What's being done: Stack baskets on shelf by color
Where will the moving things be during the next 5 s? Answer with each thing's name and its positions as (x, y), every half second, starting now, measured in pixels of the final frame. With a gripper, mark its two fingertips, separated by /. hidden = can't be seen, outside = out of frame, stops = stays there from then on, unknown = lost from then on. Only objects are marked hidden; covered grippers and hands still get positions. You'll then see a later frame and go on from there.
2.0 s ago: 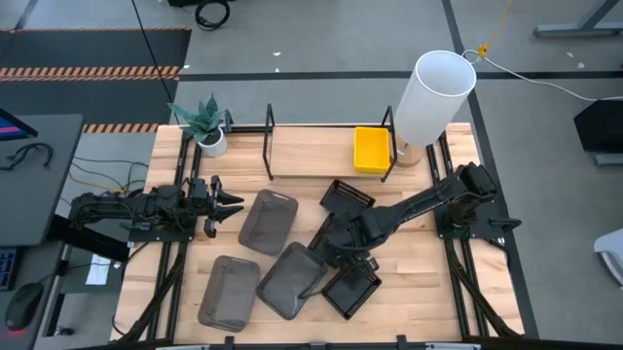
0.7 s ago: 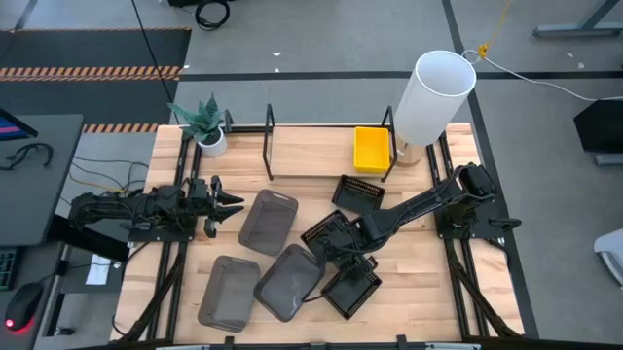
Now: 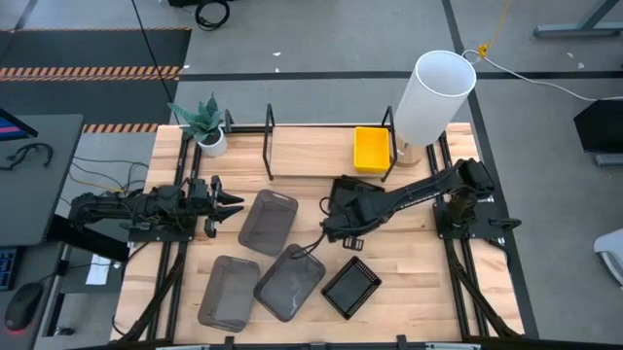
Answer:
robot's right gripper: (354, 216)/(355, 215) (357, 209)/(357, 209) (356, 208)/(357, 207) (356, 211)/(358, 206) (356, 210)/(358, 205) (357, 209)/(357, 207) (356, 211)/(358, 206) (357, 213)/(359, 207) (344, 254)/(344, 247) (345, 272)/(343, 264) (344, 278)/(343, 269)

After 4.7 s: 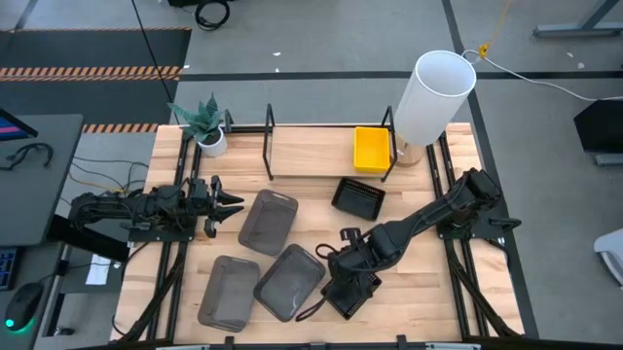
black mesh basket: (351, 288) (351, 288) (351, 288) (351, 288) (355, 282) (359, 277) (363, 271) (364, 223) (362, 196) (356, 198) (356, 199)
robot's right gripper: (346, 275)/(345, 267) (345, 287)/(343, 277) (355, 307)/(349, 298) (366, 311)/(358, 296) (366, 301)/(358, 289) (367, 300)/(366, 298) (375, 286)/(375, 285) (366, 236)/(366, 236) (362, 212)/(362, 211) (355, 213)/(356, 211) (338, 207)/(342, 201)

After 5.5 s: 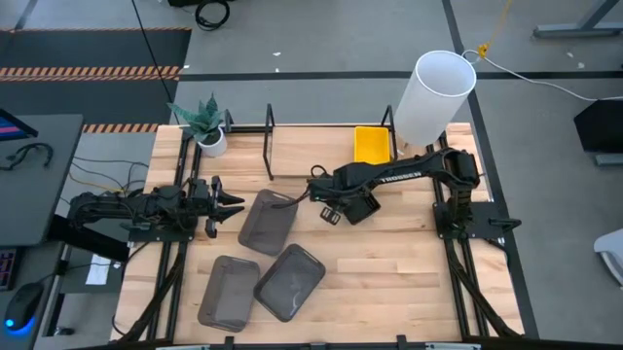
black mesh basket: (355, 201) (352, 197) (352, 197) (352, 197) (350, 197) (334, 194) (330, 162) (333, 151) stops
black mesh basket: (355, 200) (352, 196) (352, 196) (352, 196) (350, 196) (334, 193) (330, 161) (333, 150) stops
black mesh basket: (355, 199) (352, 195) (352, 195) (352, 195) (350, 195) (334, 192) (330, 160) (333, 149) stops
robot's right gripper: (336, 202)/(340, 195) (369, 218)/(367, 210) (372, 224)/(366, 209) (368, 218)/(365, 208) (368, 218)/(367, 217) (343, 217)/(343, 216) (333, 185)/(333, 184) (336, 172)/(336, 170) (339, 171)/(339, 168) (339, 170)/(340, 165) (335, 170)/(338, 163)

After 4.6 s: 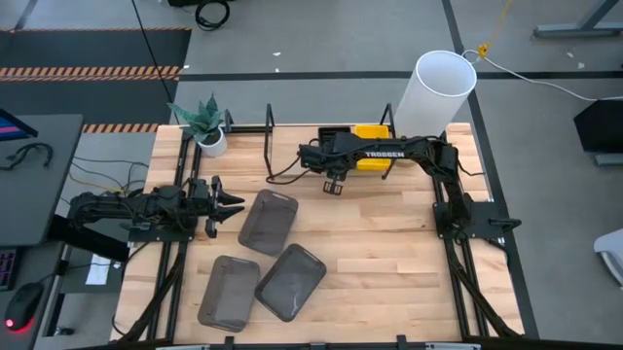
gray plastic basket: (268, 223) (268, 223) (268, 223) (268, 223) (268, 223) (268, 223) (277, 220) (294, 214) (308, 210) stops
robot's right gripper: (338, 171)/(340, 166) (333, 168)/(335, 160) (302, 213)/(301, 201) (290, 234)/(289, 222) (285, 206)/(286, 195) (287, 201)/(289, 190) (299, 204)/(301, 196) (323, 206)/(325, 199) (344, 204)/(347, 197) (293, 242)/(291, 233) (278, 269)/(277, 259)

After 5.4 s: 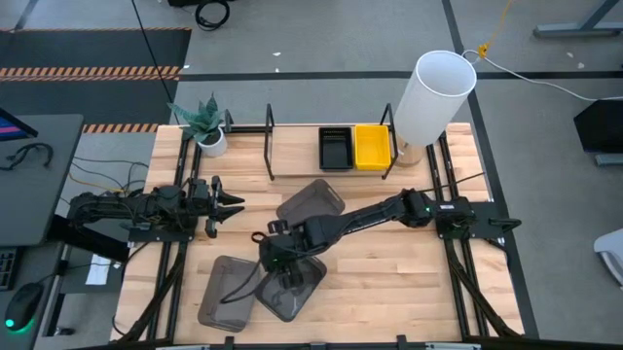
gray plastic basket: (290, 283) (290, 283) (291, 286) (294, 289) (303, 264) (306, 235) (315, 218) (313, 211) stops
robot's right gripper: (274, 265)/(272, 255) (280, 267)/(276, 257) (285, 265)/(283, 260) (292, 264)/(292, 264) (294, 240)/(294, 240) (300, 202)/(300, 202) (308, 192)/(308, 191) stops

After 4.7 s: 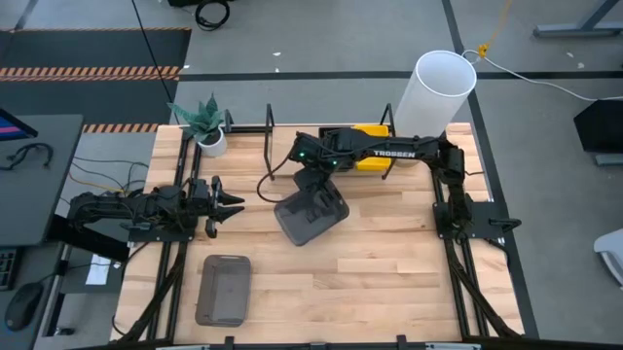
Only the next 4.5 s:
robot's right gripper: (305, 191)/(305, 191) (307, 185)/(307, 185) (311, 183)/(311, 183) (311, 187)/(311, 187) (315, 192)/(315, 192) (317, 201)/(316, 197) (314, 197)/(312, 189) (290, 201)/(292, 193) (289, 234)/(292, 225) (329, 223)/(333, 215)

